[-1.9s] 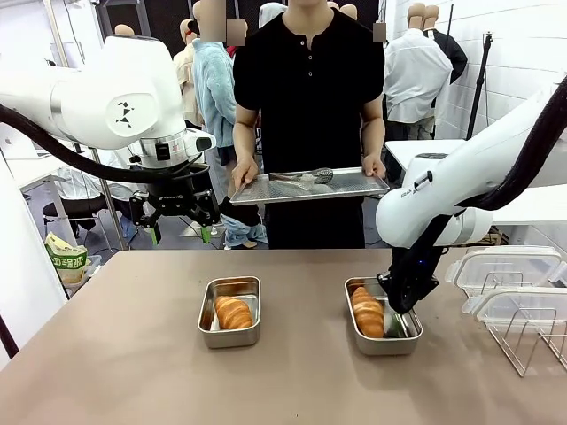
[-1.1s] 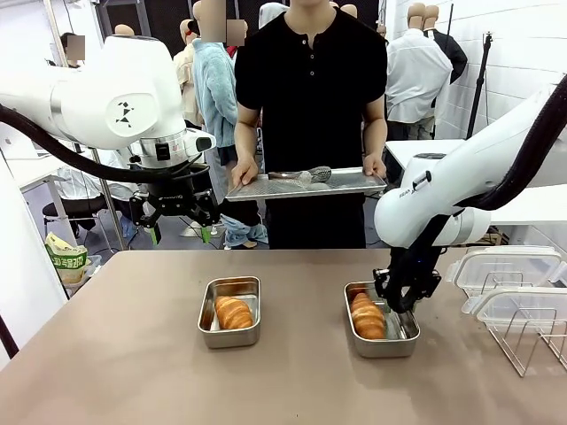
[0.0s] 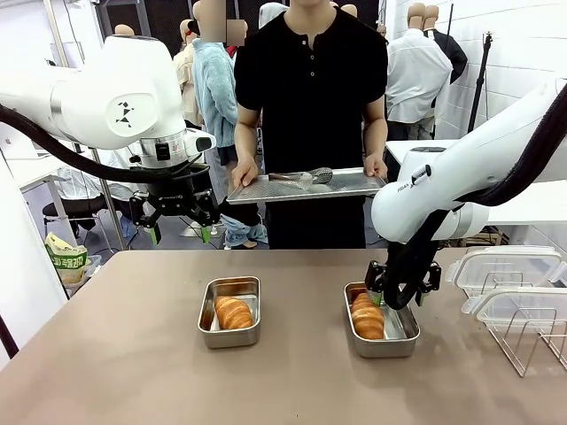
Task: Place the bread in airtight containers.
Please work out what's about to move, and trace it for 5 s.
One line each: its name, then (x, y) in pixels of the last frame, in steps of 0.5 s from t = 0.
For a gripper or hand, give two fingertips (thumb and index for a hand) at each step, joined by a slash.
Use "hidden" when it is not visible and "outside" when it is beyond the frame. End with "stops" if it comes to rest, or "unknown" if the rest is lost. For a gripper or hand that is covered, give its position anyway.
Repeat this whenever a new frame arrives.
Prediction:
flat metal tray: (307, 186) (308, 185) (309, 184) (339, 178) (409, 170) (458, 174) (469, 182) stops
metal tongs: (301, 178) (302, 177) (303, 176) (329, 170) hidden hidden hidden (462, 181) stops
hand on the left: (246, 183)/(236, 189) (247, 183)/(236, 188) (247, 182)/(236, 187) (284, 178)/(280, 187) (361, 172)/(361, 183) outside outside (351, 230)/(347, 239) (288, 238)/(282, 244) (243, 245)/(237, 250) (250, 246)/(245, 251)
hand on the right: (369, 174)/(379, 180) (369, 173)/(379, 179) (369, 172)/(379, 178) (377, 158)/(386, 165) outside outside outside (422, 166)/(421, 179) (399, 206)/(403, 214) (377, 238)/(383, 243) (375, 241)/(380, 247)
robot's right gripper: (416, 306)/(377, 304) (416, 306)/(377, 304) (417, 304)/(377, 303) (418, 268)/(376, 271) (431, 229)/(385, 236) (454, 218)/(406, 223) (456, 217)/(407, 223) (528, 197)/(487, 211) (565, 202)/outside (563, 202)/outside (543, 218)/(561, 241)

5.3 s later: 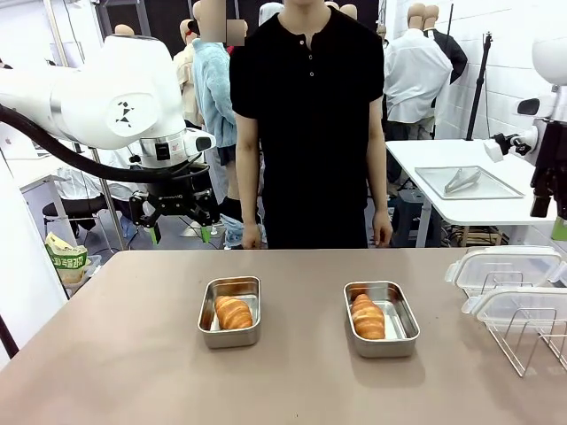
robot's right gripper: (540, 218)/(559, 238) (543, 216)/(561, 237) (542, 224)/(564, 245) (544, 238)/outside (538, 255)/outside (528, 258)/(565, 288) (532, 269)/outside (531, 281)/outside (535, 292)/outside (541, 299)/outside (545, 305)/(560, 317)

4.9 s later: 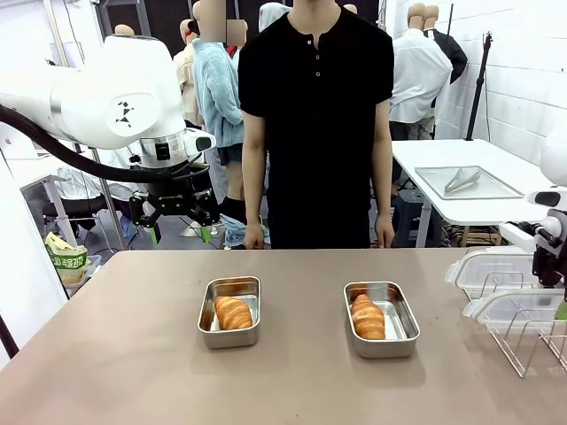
clear plastic lid: (526, 311) (528, 307) (527, 306) (525, 299) (527, 277) (526, 252) (509, 217) (464, 193) (418, 172) (381, 154) (373, 150)
hand on the left: (260, 245)/(254, 251) (262, 245)/(255, 251) (262, 245)/(256, 251) (263, 245)/(257, 251) (261, 245)/(255, 251) (261, 245)/(255, 251) (262, 245)/(256, 251) (262, 245)/(256, 251) (263, 245)/(256, 251) (263, 245)/(257, 251) (274, 230)/(272, 238)
hand on the right: (380, 243)/(385, 248) (379, 243)/(384, 248) (378, 243)/(383, 248) (376, 243)/(382, 248) (375, 243)/(381, 248) (375, 243)/(381, 248) (375, 243)/(381, 248) (376, 243)/(382, 248) (377, 243)/(382, 248) (377, 243)/(383, 248) (384, 224)/(383, 233)
robot's right gripper: (545, 306)/(563, 321) (546, 301)/(550, 304) (545, 300)/(549, 303) (542, 291)/(545, 294) (551, 269)/(555, 272) (549, 241)/(553, 243) (537, 205)/(541, 207) (478, 177)/(482, 180) (413, 153)/(416, 155) (390, 140)/(393, 143) (387, 138)/(390, 140)

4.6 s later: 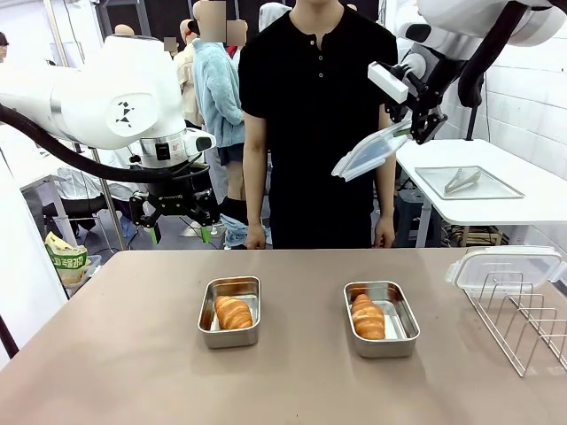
hand on the left: (263, 245)/(257, 251) (277, 227)/(275, 235) (291, 208)/(294, 220) (305, 189)/(312, 205) (326, 173)/(341, 184) (335, 167)/(353, 177) (335, 167)/(353, 177) (335, 167)/(353, 177) (333, 167)/(351, 177) (330, 167)/(349, 178) (328, 168)/(347, 179)
hand on the right: (377, 243)/(383, 248) (385, 219)/(384, 229) (393, 195)/(384, 211) (401, 172)/(385, 192) (396, 148)/(388, 165) (393, 139)/(389, 154) (394, 139)/(388, 154) (394, 139)/(388, 154) (393, 139)/(385, 154) (392, 138)/(383, 155) (391, 139)/(381, 156)
robot's right gripper: (389, 139)/(392, 141) (387, 138)/(390, 141) (387, 138)/(390, 141) (388, 138)/(391, 141) (388, 138)/(391, 141) (388, 139)/(391, 141) (388, 139)/(391, 142) (388, 139)/(391, 142) (383, 136)/(394, 146) (381, 124)/(408, 148) (379, 125)/(411, 152)

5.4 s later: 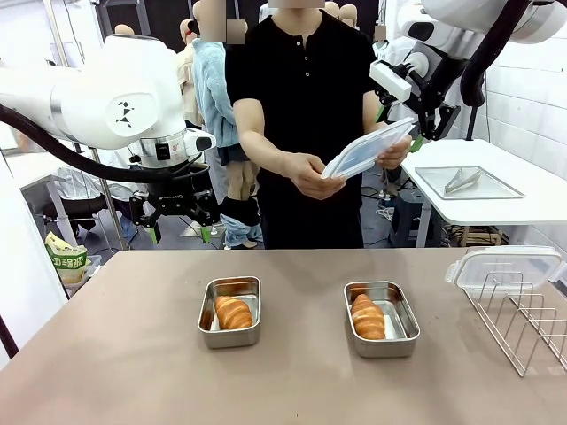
clear plastic lid: (368, 150) (366, 151) (307, 185) (272, 239) (237, 293) (230, 303) stops
hand on the left: (325, 169)/(345, 180) (323, 170)/(344, 181) (291, 175)/(273, 198) (254, 235)/(233, 253) (216, 295)/(192, 309) (210, 304)/(192, 319) (221, 293)/(201, 309) (238, 276)/(220, 282) (247, 263)/(221, 266) (251, 257)/(232, 261) (255, 250)/(244, 256)
hand on the right: (390, 139)/(379, 157) (389, 140)/(377, 158) (343, 166)/(330, 182) (305, 226)/(305, 243) (266, 286)/(279, 305) (257, 297)/(268, 315) (241, 308)/(250, 327) (231, 297)/(233, 314) (266, 256)/(269, 270) (303, 251)/(307, 262) (341, 247)/(345, 254)

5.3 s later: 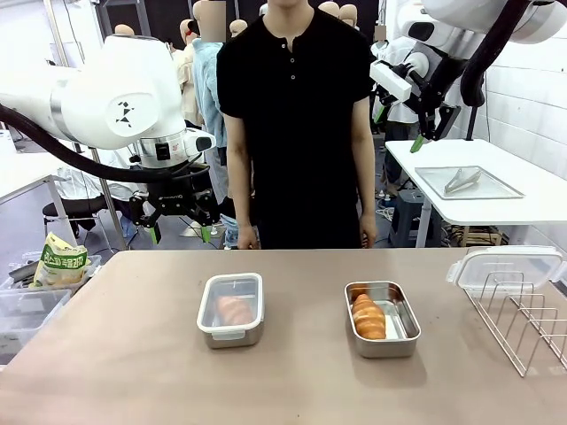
hand on the left: (257, 246)/(251, 252) (264, 246)/(258, 252) (271, 246)/(264, 252) stops
hand on the right: (363, 244)/(368, 250) (369, 244)/(374, 249) (375, 243)/(381, 248) stops
robot's right gripper: (380, 124)/(411, 151) (427, 126)/(459, 152) (499, 158)/(532, 184) (504, 190)/(537, 217) (499, 214)/(533, 241) (503, 231)/(535, 259) (501, 238)/(531, 266) (488, 242)/(515, 270) (485, 250)/(511, 276) (489, 258)/(502, 271) (495, 264)/(498, 267)

